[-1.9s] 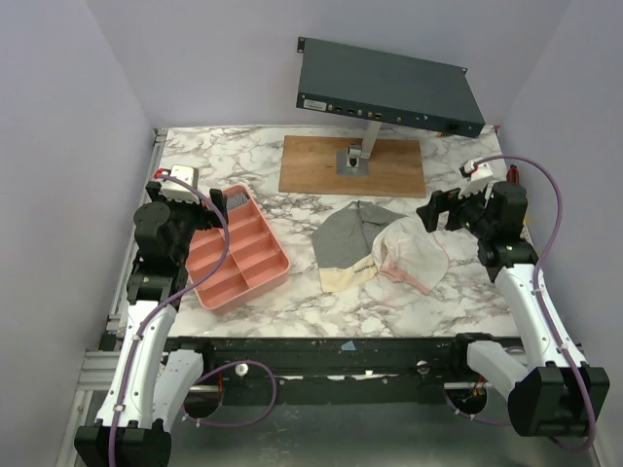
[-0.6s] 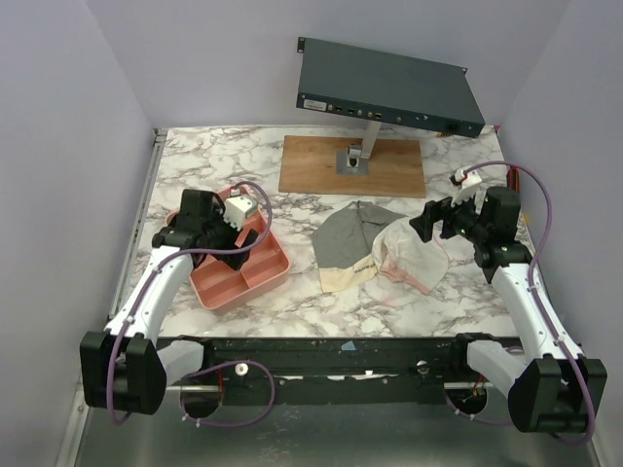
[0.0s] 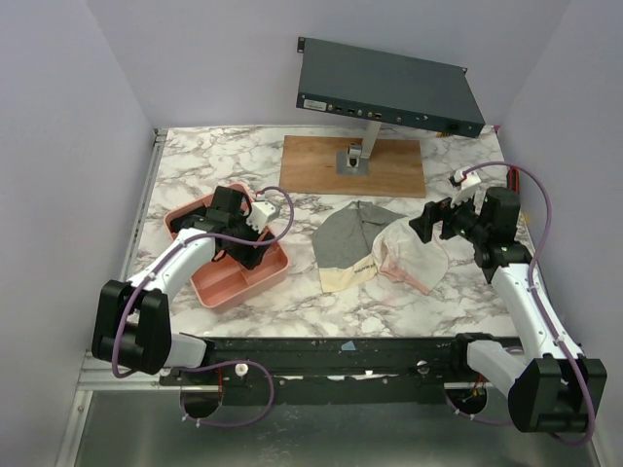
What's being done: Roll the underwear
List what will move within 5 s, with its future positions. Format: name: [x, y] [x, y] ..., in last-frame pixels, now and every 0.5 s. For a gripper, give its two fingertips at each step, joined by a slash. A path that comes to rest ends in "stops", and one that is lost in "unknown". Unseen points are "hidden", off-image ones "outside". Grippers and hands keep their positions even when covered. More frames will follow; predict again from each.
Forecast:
pink divided tray: [228, 246] [225, 241] [218, 217] [210, 204] [204, 207] stops
white underwear with pink trim: [411, 253] [411, 253] [411, 253] [411, 253] [411, 253] [411, 253] [420, 246] [488, 245] [494, 246] [481, 246] [479, 246]
robot's left gripper: [241, 246]/[259, 261] [244, 238]/[258, 250] [245, 218]/[254, 231] [227, 200]/[237, 214] [215, 195]/[237, 218] [218, 186]/[246, 206] [215, 193]/[245, 213] [214, 196]/[245, 216] [216, 197]/[246, 216] [217, 197]/[247, 216] [216, 204]/[245, 223]
robot's right gripper: [411, 221]/[439, 209] [411, 221]/[438, 209] [411, 222]/[438, 210] [410, 226]/[437, 213] [398, 253]/[420, 236] [385, 261]/[397, 248] [423, 226]/[423, 226] [506, 213]/[507, 213] [482, 226]/[483, 226] [454, 218]/[475, 213] [399, 229]/[418, 212]

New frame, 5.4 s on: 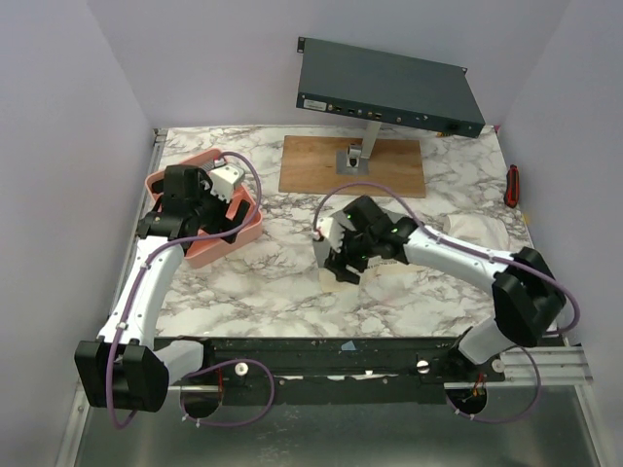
grey underwear with cream waistband: [365, 246] [365, 246] [365, 246] [369, 248] [372, 249] [373, 249] [373, 249] [373, 249] [373, 249] [373, 249] [378, 243]
robot's left gripper: [211, 207]/[241, 226] [200, 205]/[233, 221] [201, 206]/[233, 222] [215, 208]/[245, 226] [285, 224]/[304, 239] [309, 252]/[323, 250] [312, 248]/[324, 262] [337, 248]/[336, 276] [341, 263]/[337, 281] [337, 266]/[335, 276] [334, 263]/[334, 263]
robot's right gripper: [337, 278]/[342, 255] [319, 297]/[322, 276] [323, 292]/[324, 286] [348, 296]/[348, 296] [378, 286]/[378, 286] [383, 270]/[383, 270] [384, 262]/[384, 262] [386, 260]/[386, 260] stops

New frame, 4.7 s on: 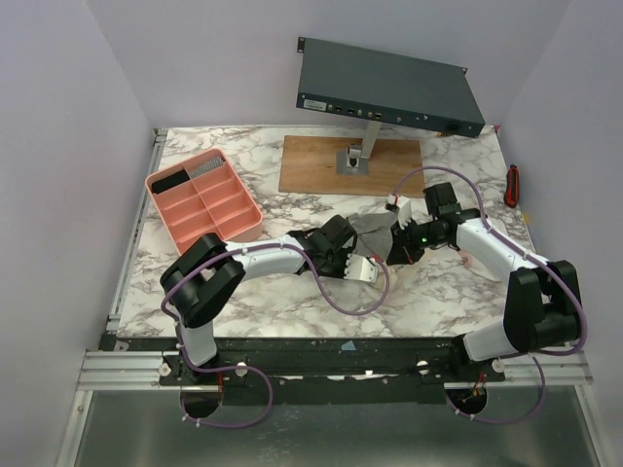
grey underwear with cream waistband: [373, 249] [381, 240] [356, 210] [351, 180] [351, 204] [350, 245] [349, 261] [348, 265] [346, 265] [345, 264] [344, 258]
robot's left gripper: [335, 268]/[335, 269] [340, 236]/[340, 236] [325, 175]/[325, 176] [314, 144]/[314, 145] [311, 208]/[311, 209] [317, 279]/[317, 280] [326, 310]/[326, 311] [321, 305]/[321, 305] [322, 292]/[322, 292] [327, 273]/[327, 273] [336, 258]/[336, 258]
robot's right gripper: [388, 261]/[388, 261] [388, 233]/[388, 233] [394, 182]/[394, 182] [388, 140]/[388, 140] [389, 191]/[389, 191] [388, 266]/[388, 266] [395, 285]/[395, 285] [400, 283]/[400, 283] [396, 281]/[399, 273] [388, 272]/[392, 263] [372, 274]/[378, 260]

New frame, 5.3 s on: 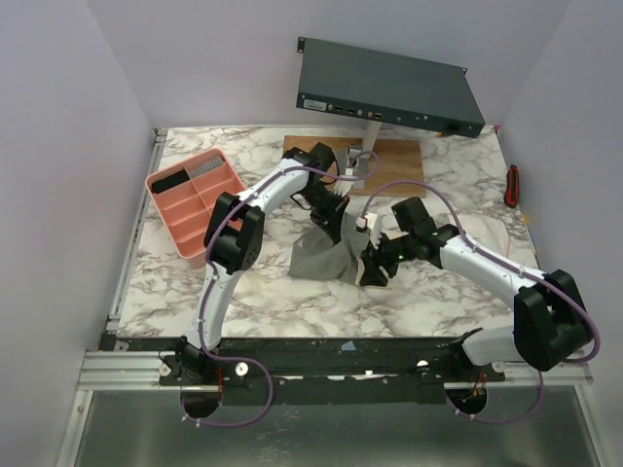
grey underwear with cream waistband: [343, 254] [343, 254] [343, 254] [343, 254] [343, 254] [343, 254] [345, 252] [346, 249] [350, 247] [349, 241] [349, 239]
robot's left gripper: [338, 241]/[338, 241] [334, 243]/[334, 243] [333, 245]/[334, 245] [333, 245]/[334, 245] [334, 246]/[334, 246] [333, 245]/[333, 245] [331, 237]/[331, 238] [334, 225]/[334, 226] [338, 218]/[338, 219] [335, 210]/[335, 211] [333, 205]/[335, 210]
robot's right gripper: [360, 282]/[365, 268] [356, 275]/[363, 263] [354, 274]/[361, 264] [352, 278]/[360, 269] [355, 274]/[359, 271] [360, 262]/[360, 262] [382, 260]/[382, 260] [393, 249]/[393, 249] [402, 237]/[402, 237] [402, 233]/[402, 233] [403, 234]/[406, 231]

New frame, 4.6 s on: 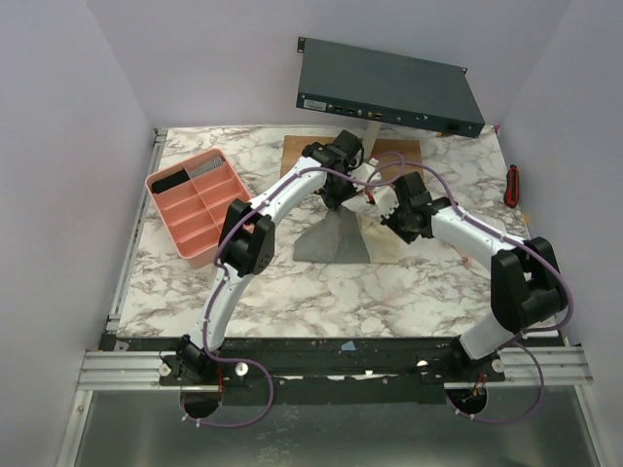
robot's left gripper: [334, 209]/[334, 209] [332, 205]/[336, 213] [312, 191]/[331, 213] [300, 194]/[321, 214] [301, 195]/[321, 215] [301, 195]/[321, 215] [299, 200]/[319, 220] [298, 202]/[317, 223] [301, 206]/[318, 228] [304, 208]/[321, 231] [306, 208]/[323, 231]
robot's right gripper: [405, 233]/[405, 233] [398, 237]/[404, 230] [373, 230]/[383, 223] [360, 226]/[370, 221] [361, 226]/[369, 222] [368, 218]/[368, 218] [377, 215]/[377, 215] [391, 214]/[391, 214] [399, 218]/[399, 218] [405, 227]/[405, 227] [402, 227]/[406, 224]

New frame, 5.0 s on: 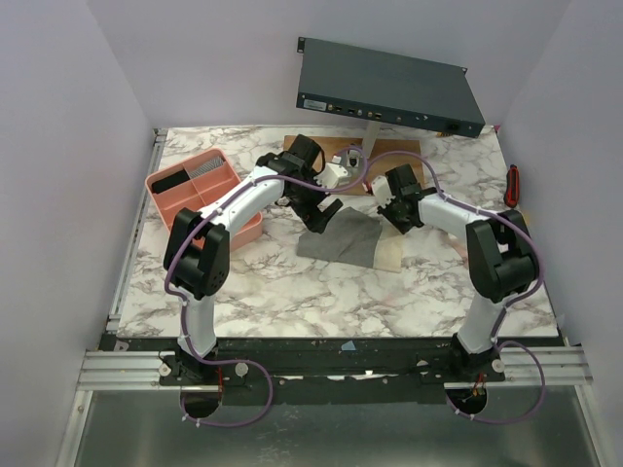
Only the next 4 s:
robot's left gripper: [306, 208]/[323, 231] [296, 216]/[316, 236] [284, 218]/[305, 239] [283, 226]/[303, 248] [281, 224]/[300, 248] [280, 220]/[298, 246] [281, 222]/[299, 248] stops
robot's right gripper: [402, 227]/[405, 224] [396, 220]/[412, 205] [390, 257]/[403, 241] [390, 264]/[402, 248] [395, 270]/[406, 253] [402, 265]/[412, 249] [390, 263]/[401, 247] [387, 266]/[397, 251] [395, 266]/[404, 251]

